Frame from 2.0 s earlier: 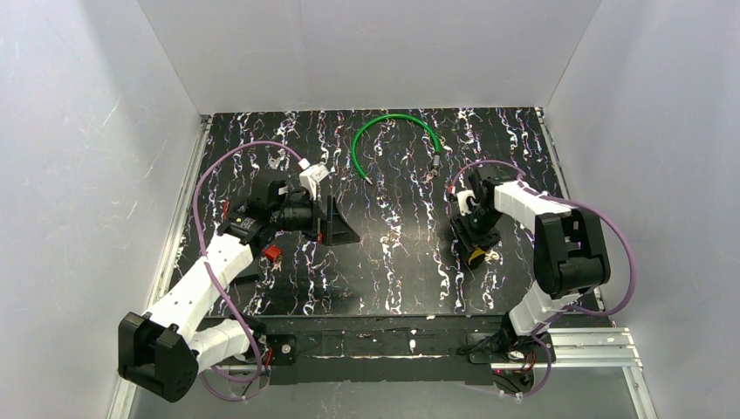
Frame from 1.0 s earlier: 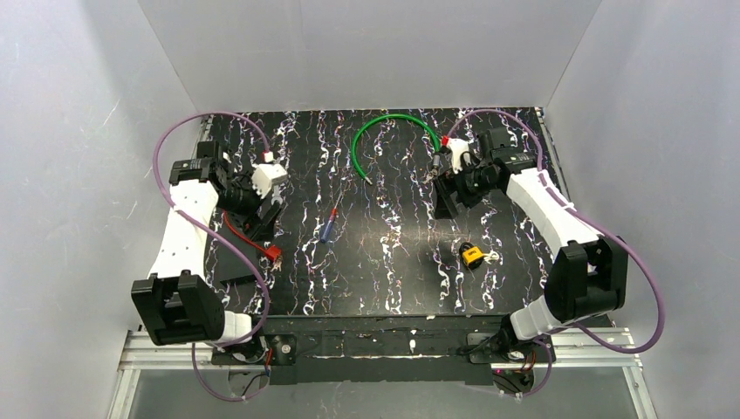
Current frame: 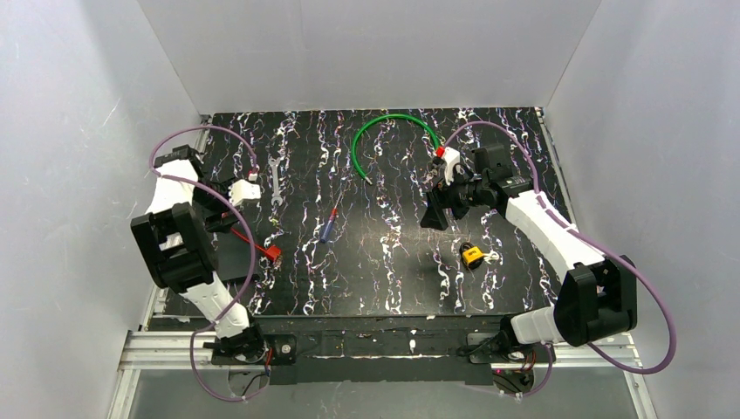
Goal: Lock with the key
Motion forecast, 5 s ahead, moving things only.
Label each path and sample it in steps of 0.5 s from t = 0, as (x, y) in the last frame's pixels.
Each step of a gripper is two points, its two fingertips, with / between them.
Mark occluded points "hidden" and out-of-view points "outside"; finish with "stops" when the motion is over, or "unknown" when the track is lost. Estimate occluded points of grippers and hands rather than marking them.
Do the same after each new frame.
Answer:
red cable lock: (252, 240) (252, 240) (252, 240) (257, 226) (259, 212) (284, 203) (314, 208) (321, 216) (321, 225) (336, 236) (346, 242)
small key: (279, 264) (279, 264) (279, 264) (295, 233) (301, 213) (326, 211) (357, 216) (364, 224) hidden hidden hidden
left gripper: (229, 229)/(214, 226) (231, 229)/(217, 227) (232, 228)/(226, 226) (234, 226)/(229, 224) (236, 213)/(231, 210) (252, 204)/(246, 202) (298, 208)/(296, 205) (308, 214)/(306, 210) (310, 222)/(308, 212) (328, 243)/(325, 233) (348, 254)/(347, 247)
right gripper: (422, 227)/(444, 229) (420, 228)/(443, 229) (420, 229)/(442, 230) (420, 228)/(442, 229) (417, 221)/(440, 223) (405, 207)/(431, 217) (374, 232)/(403, 240) (353, 238)/(357, 209) (354, 238)/(357, 226) (371, 246)/(372, 234) (386, 251)/(385, 235)

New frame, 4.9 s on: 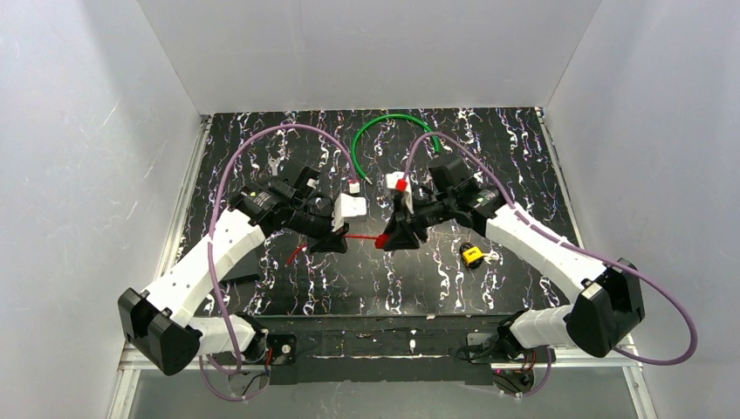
red cable lock: (345, 241) (350, 244) (352, 242) (351, 243) (352, 235) (353, 233) (353, 233) (359, 205) (361, 173) (360, 156) (360, 158)
small key: hidden hidden hidden hidden hidden hidden hidden (379, 216) (376, 207) (371, 196) (372, 197)
left gripper: (347, 252)/(346, 245) (350, 258)/(349, 252) (353, 256)/(352, 250) (354, 257)/(353, 251) (304, 260)/(326, 253) (285, 261)/(314, 253) (287, 250)/(301, 247) (329, 226)/(332, 223) (355, 194)/(355, 190) (357, 172)/(357, 167) (358, 173)/(358, 169)
right gripper: (384, 249)/(384, 236) (392, 257)/(387, 232) (390, 261)/(386, 234) (388, 257)/(387, 240) (390, 250)/(391, 235) (392, 249)/(392, 234) (393, 250)/(393, 235) (383, 228)/(384, 215) (372, 206)/(376, 193) (367, 196)/(371, 182) (367, 198)/(372, 184)

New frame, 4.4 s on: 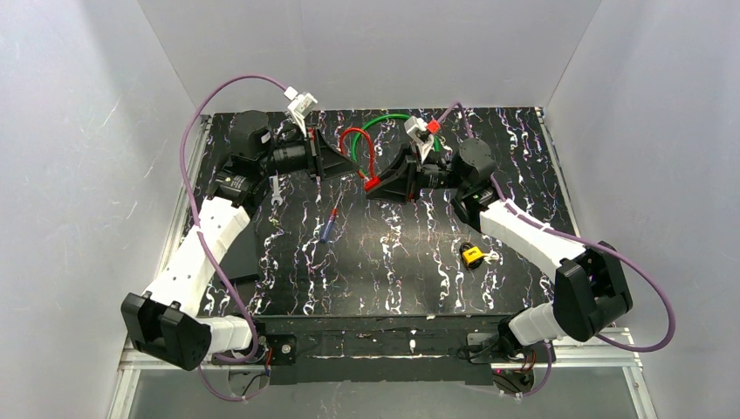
red cable lock: (360, 155) (360, 157) (361, 160) (362, 162) (363, 166) (364, 171) (367, 187) (369, 201) (371, 196) (374, 185) (378, 173)
small key: (371, 196) (372, 197) (373, 199) (373, 200) (373, 204) (373, 208) (373, 225) (373, 240) (373, 236) (371, 224) (368, 212)
left gripper: (357, 171)/(357, 167) (358, 173)/(358, 169) (358, 174)/(358, 171) (358, 176)/(358, 172) (360, 181)/(360, 178) (362, 187)/(362, 184) (364, 201)/(364, 197) (366, 212)/(366, 208) (366, 210)/(366, 206) (365, 205)/(364, 201) (364, 201)/(363, 196)
right gripper: (367, 196)/(371, 182) (367, 198)/(372, 183) (367, 199)/(372, 185) (368, 201)/(372, 186) (368, 205)/(372, 191) (369, 209)/(372, 196) (371, 218)/(373, 207) (373, 229)/(375, 219) (374, 229)/(375, 216) (371, 215)/(372, 204) (369, 202)/(369, 193)

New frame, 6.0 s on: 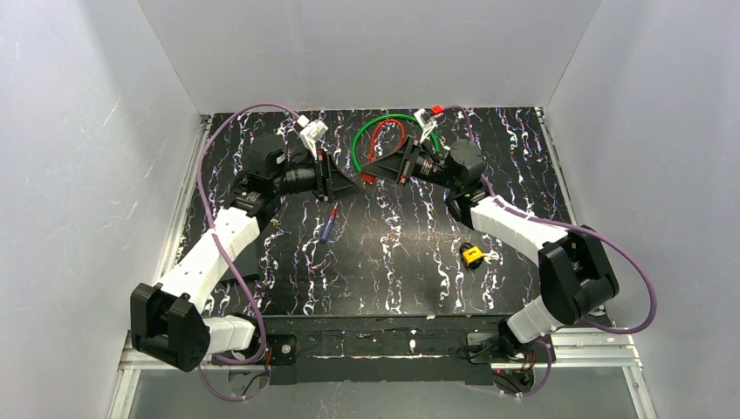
small key: (362, 188) (363, 190) (365, 192) (366, 194) (367, 200) (370, 200) (372, 196) (370, 199) stops
left gripper: (362, 192)/(360, 186) (363, 193)/(361, 187) (365, 194)/(362, 188) (366, 195)/(364, 189) (369, 201)/(366, 196) (368, 206)/(367, 201) (367, 207)/(366, 202) (368, 206)/(367, 202) stops

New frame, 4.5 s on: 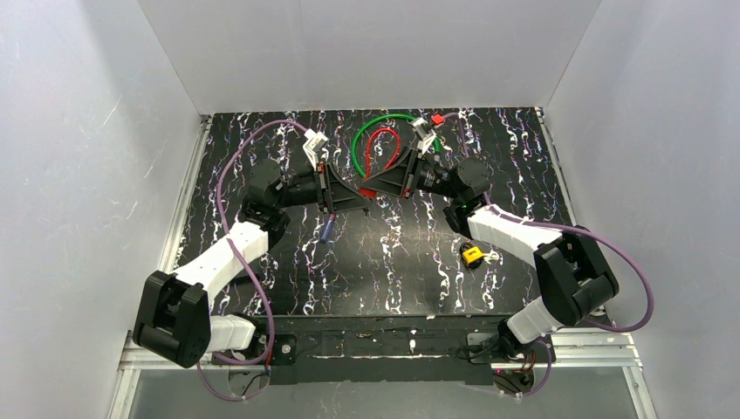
red cable lock: (379, 161) (381, 158) (383, 155) (383, 155) (383, 157) (384, 156) (385, 153) stops
small key: (365, 204) (365, 200) (365, 195) (366, 195) (366, 196) (368, 196) (370, 194) stops
left gripper: (371, 205)/(369, 200) (370, 201)/(368, 196) (369, 197)/(367, 192) (369, 197)/(367, 193) (369, 199)/(368, 195) (370, 200)/(369, 195) (373, 198)/(370, 195) (370, 194)/(368, 191) (365, 188)/(364, 184) stops
right gripper: (362, 188)/(363, 183) (363, 184)/(364, 179) (365, 181)/(365, 176) (365, 181)/(365, 176) (365, 183)/(365, 177) (366, 181)/(366, 176) (368, 179)/(368, 174) stops

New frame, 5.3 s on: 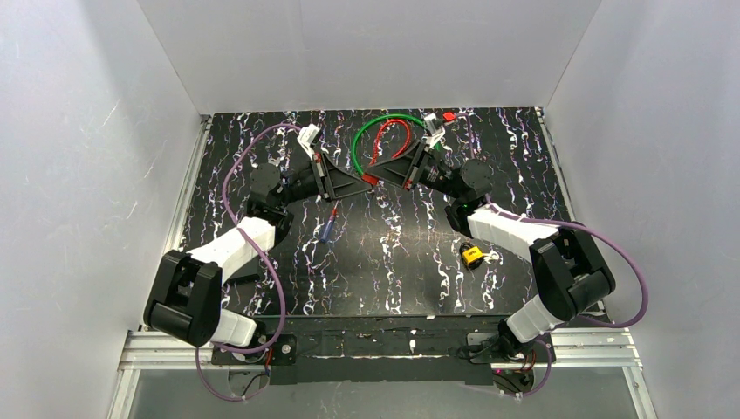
red cable lock: (386, 149) (384, 154) (386, 153) (385, 152) (387, 152) (385, 155) (401, 125) (406, 144) (412, 218) (417, 243) (419, 250)
small key: (369, 189) (370, 193) (373, 194) (374, 195) (375, 194) (372, 191) (386, 226) (378, 225) (368, 224) stops
left gripper: (371, 190)/(367, 183) (372, 193)/(369, 187) (374, 194)/(372, 191) (376, 194)/(373, 191) (375, 193)/(373, 189) (371, 192)/(369, 188) (384, 226)/(382, 223) (375, 225)/(374, 221) (365, 224)/(364, 220) stops
right gripper: (368, 174)/(369, 169) (366, 179)/(367, 173) (370, 179)/(370, 174) (370, 178)/(370, 174) (371, 177)/(371, 172) (369, 177)/(370, 172) (381, 144)/(382, 139) (388, 169)/(389, 164) (406, 242)/(407, 235) (413, 267)/(413, 260) (415, 274)/(414, 267)

